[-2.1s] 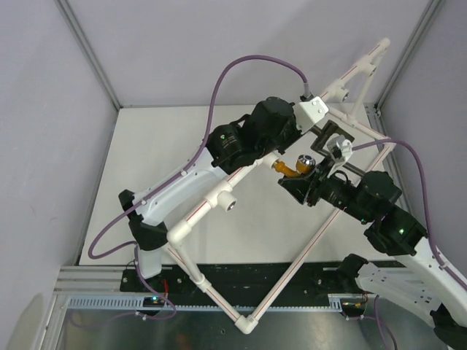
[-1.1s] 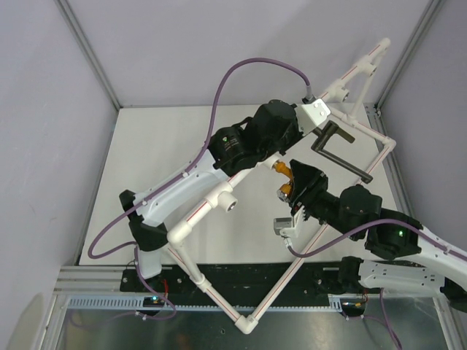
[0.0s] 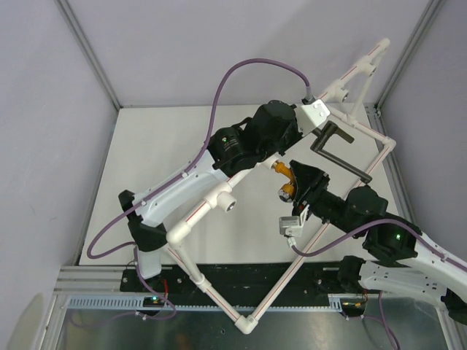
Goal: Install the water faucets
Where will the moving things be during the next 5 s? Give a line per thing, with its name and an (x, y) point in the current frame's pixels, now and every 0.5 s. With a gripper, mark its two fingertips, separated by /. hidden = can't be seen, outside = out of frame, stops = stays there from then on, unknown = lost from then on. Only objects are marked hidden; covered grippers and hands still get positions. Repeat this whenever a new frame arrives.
robot's right gripper: (285, 170)/(285, 164) (284, 173)/(285, 166) (283, 174)/(285, 167) (284, 174)/(286, 167) (284, 175)/(286, 169) (282, 175)/(285, 169) (282, 176)/(285, 170) (282, 177)/(285, 171) (278, 178)/(283, 171) stops

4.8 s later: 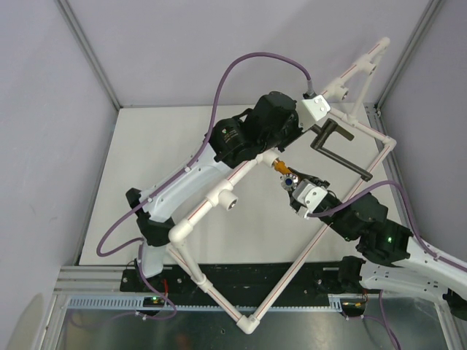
orange faucet with chrome knob: (287, 175) (288, 175) (289, 174) (289, 174) (289, 174) (289, 172) (288, 169) (289, 166) (290, 163) (294, 167) (299, 172)
robot's right gripper: (277, 178)/(282, 171) (275, 178)/(280, 171) (276, 178)/(281, 171) (278, 178)/(282, 170) (278, 178)/(282, 170) (276, 178)/(280, 170) (269, 178)/(274, 171) (265, 177)/(269, 174) (265, 170)/(264, 174) (275, 166)/(270, 174) (281, 177)/(277, 182)

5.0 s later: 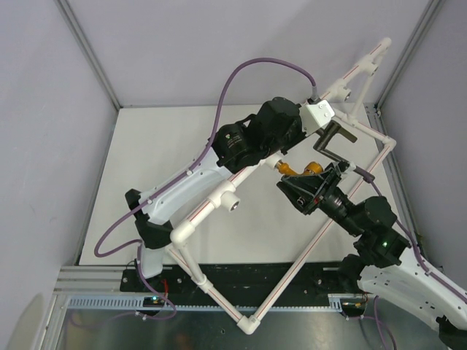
orange faucet with chrome knob: (299, 172) (314, 181) (325, 191) (320, 197) (314, 201) (311, 203) (310, 205) (294, 213) (279, 221) (263, 228) (247, 226)
robot's left gripper: (293, 128)/(298, 135) (292, 126)/(297, 134) (290, 123)/(307, 151) (265, 130)/(285, 156) (236, 158)/(255, 182) (246, 158)/(263, 182) (253, 116)/(273, 141) (286, 128)/(301, 144) (286, 131)/(294, 136) (285, 125)/(293, 130) (284, 125)/(292, 130)
robot's right gripper: (281, 177)/(277, 183) (280, 193)/(278, 195) (303, 201)/(306, 195) (299, 209)/(302, 202) (295, 211)/(298, 203) (292, 215)/(295, 207) (293, 214)/(296, 206) (295, 214)/(298, 206) (295, 214)/(298, 206) (273, 224)/(275, 214) (246, 229)/(250, 220)

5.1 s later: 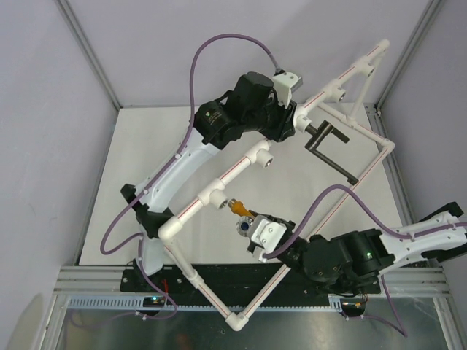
orange faucet with chrome knob: (242, 218) (237, 220) (234, 221) (233, 219) (234, 221) (234, 222) (234, 223) (233, 223) (233, 222) (232, 220) (231, 219)
robot's right gripper: (243, 221)/(248, 212) (238, 223)/(244, 215) (235, 225)/(241, 217) (233, 222)/(239, 214) (236, 217)/(240, 210) (239, 210)/(241, 204) (241, 206)/(241, 201) (240, 203)/(239, 198) (238, 204)/(238, 199) (236, 211)/(237, 204) (232, 214)/(235, 207)

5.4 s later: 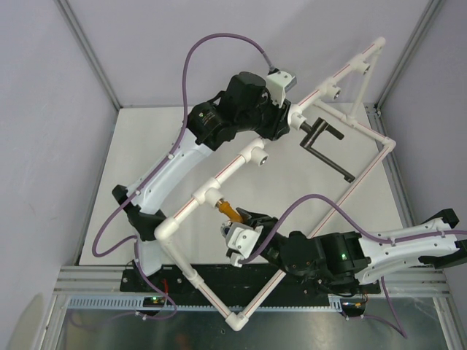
orange faucet with chrome knob: (230, 217) (231, 215) (233, 212) (236, 210) (240, 208) (243, 208) (245, 211) (246, 214) (256, 215) (296, 204) (322, 187)
robot's left gripper: (279, 123)/(287, 128) (277, 122)/(285, 127) (276, 121)/(284, 127) (278, 123)/(286, 129) (278, 123)/(286, 129) (280, 123)/(288, 129) (282, 124)/(290, 130) (283, 124)/(290, 130) (283, 124)/(291, 130) (265, 113)/(289, 134) (204, 99)/(230, 125)
robot's right gripper: (229, 219)/(232, 211) (221, 224)/(226, 215) (213, 229)/(219, 222) (211, 229)/(215, 227) (215, 219)/(214, 223) (221, 218)/(218, 224) (224, 222)/(222, 227) (225, 225)/(223, 229) (232, 231)/(231, 232) (268, 219)/(269, 217) (290, 199)/(293, 193)

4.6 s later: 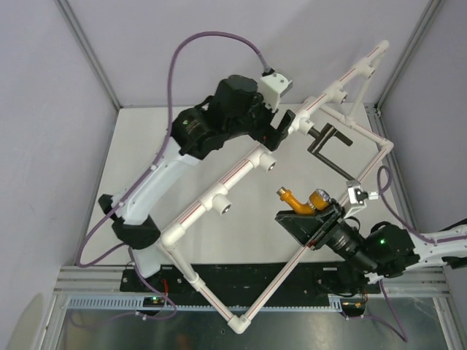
orange faucet with chrome knob: (304, 202) (326, 183) (290, 170) (282, 162) (282, 158) (283, 158) (284, 157) (276, 157) (271, 148) (273, 149) (277, 152)
robot's left gripper: (261, 111)/(285, 132) (198, 104)/(221, 132) (239, 122)/(256, 132) (251, 132)/(263, 139) (261, 137)/(265, 141) (263, 137)/(267, 141) (266, 137)/(266, 138) (258, 139)/(259, 140) (247, 130)/(247, 130) (249, 131)/(249, 131) (254, 134)/(254, 135)
robot's right gripper: (274, 217)/(275, 214) (290, 192)/(293, 187) (251, 175)/(256, 169) (251, 166)/(257, 160) (249, 163)/(255, 156) (250, 162)/(256, 155) (251, 161)/(257, 155) (251, 170)/(270, 149) (258, 169)/(277, 150) (260, 163)/(276, 146) (261, 161)/(274, 147)

